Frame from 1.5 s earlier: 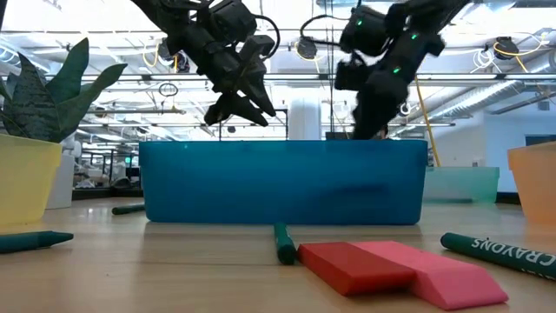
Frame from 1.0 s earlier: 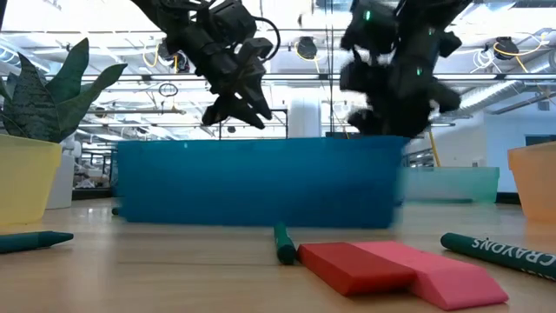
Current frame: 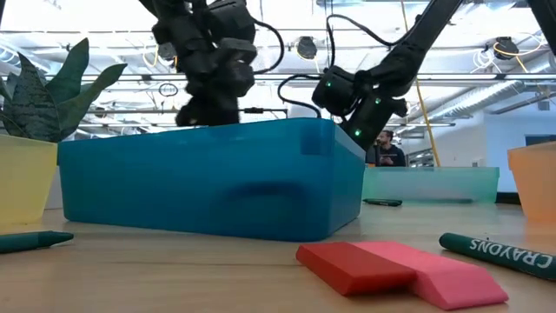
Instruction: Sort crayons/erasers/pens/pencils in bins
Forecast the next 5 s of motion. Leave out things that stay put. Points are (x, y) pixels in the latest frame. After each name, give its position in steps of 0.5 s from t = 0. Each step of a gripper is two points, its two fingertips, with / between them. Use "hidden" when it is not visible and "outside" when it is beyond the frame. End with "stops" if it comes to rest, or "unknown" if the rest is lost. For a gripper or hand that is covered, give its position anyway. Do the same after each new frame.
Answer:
robot's left gripper: (232, 140)/(239, 132) (213, 143)/(220, 135) (218, 91)/(225, 83) (235, 65)/(240, 57) (237, 67)/(242, 59) (237, 68)/(242, 60) (239, 62)/(244, 52) stops
robot's right gripper: (320, 208)/(323, 207) (324, 213)/(325, 212) (317, 156)/(317, 157) outside/(431, 2) outside outside (491, 82)/(454, 96) (356, 145)/(339, 149) (332, 199)/(317, 197) (335, 213)/(328, 211) (336, 212)/(331, 211)

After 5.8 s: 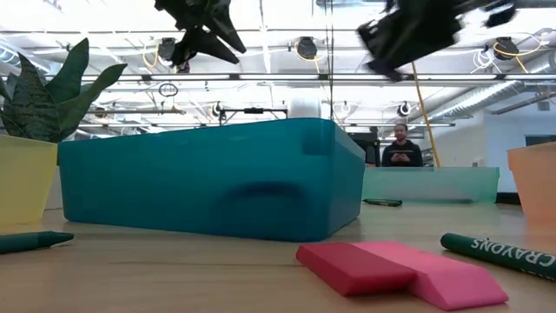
robot's left gripper: (238, 62)/(244, 53) (234, 73)/(241, 66) (227, 80)/(233, 73) (224, 83)/(231, 76) (214, 88)/(221, 82) (206, 91)/(212, 84) (209, 125)/(219, 120) (220, 188)/(234, 187) (224, 207)/(234, 210) (225, 210)/(228, 211) (261, 141)/(264, 137)
robot's right gripper: (384, 68)/(374, 71) outside outside outside outside outside/(529, 110) (360, 69)/(351, 77) (363, 70)/(354, 78) (371, 72)/(362, 81) (369, 61)/(359, 70) (345, 19)/(333, 26)

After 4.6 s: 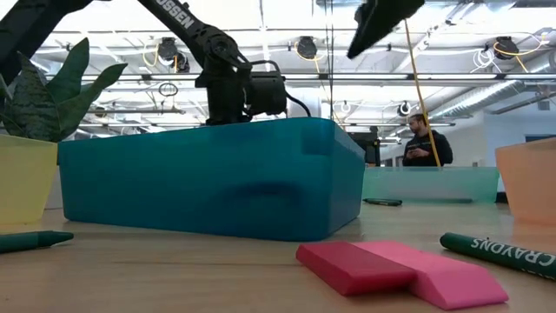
pinkish-red eraser: hidden hidden (289, 35) (301, 8) (304, 3) hidden hidden hidden hidden hidden hidden
robot's left gripper: (227, 206)/(230, 207) (270, 114)/(272, 108) (295, 19)/(293, 9) outside outside (295, 18)/outside (280, 21)/outside (243, 41)/(240, 8) outside (170, 11)/outside (265, 161)/(301, 140)
robot's right gripper: (363, 50)/(353, 60) (340, 12)/(327, 16) outside outside outside outside outside outside outside outside outside

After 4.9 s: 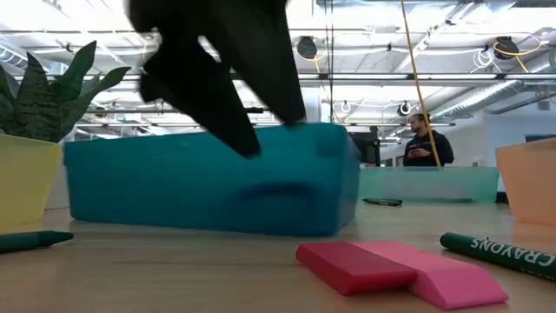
blue plastic bin: (214, 180) (236, 183) stops
orange plastic bin: (528, 180) (528, 180) (528, 180) (528, 180) (528, 180) (528, 180) (523, 181) (517, 182) stops
red eraser: (354, 267) (354, 267) (354, 267) (403, 249) (433, 238) stops
pink eraser: (432, 273) (432, 273) (432, 273) (459, 249) (475, 234) (475, 234) (473, 234) (470, 234) hidden hidden hidden
green crayon with white lettering: (500, 255) (500, 255) (500, 255) (530, 247) (548, 243) hidden hidden hidden hidden (480, 281) (471, 281)
robot's left gripper: (255, 152)/(294, 121) (254, 136)/(277, 127) (159, 8)/outside outside outside outside outside outside outside outside outside
robot's right gripper: outside outside/(371, 12) (417, 61)/(328, 90) (477, 278)/(385, 250) (467, 186)/(420, 179) (503, 202)/(440, 195) (514, 235)/(438, 226) (495, 248)/(460, 243) (506, 220)/(474, 216) outside outside

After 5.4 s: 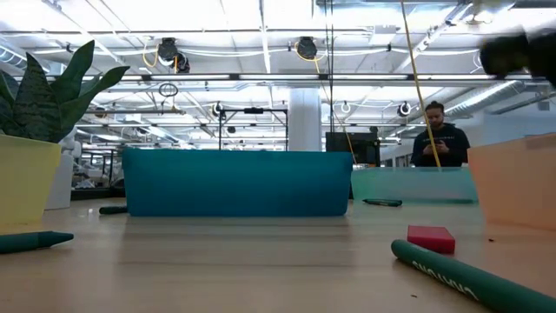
orange plastic bin: (515, 182) (515, 182) (515, 182) (515, 182) (535, 183) stops
red eraser: (431, 239) (431, 239) (433, 240) (434, 240) (504, 119) hidden hidden hidden hidden hidden hidden
robot's left gripper: outside outside outside outside outside (153, 22)/outside (46, 146)/(61, 110) outside outside outside outside
robot's right gripper: outside (458, 34)/(385, 57) (489, 233)/(396, 220) (494, 281)/(450, 272) (528, 140)/(496, 140) outside outside outside outside outside outside

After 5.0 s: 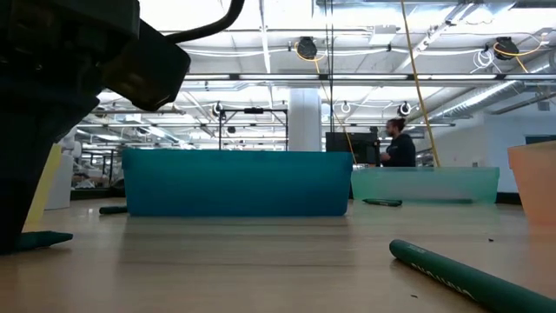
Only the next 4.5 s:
green crayon: (33, 241) (52, 203) hidden hidden hidden hidden hidden hidden hidden hidden
robot's left gripper: outside (33, 219)/(33, 219) outside outside outside outside outside outside outside outside

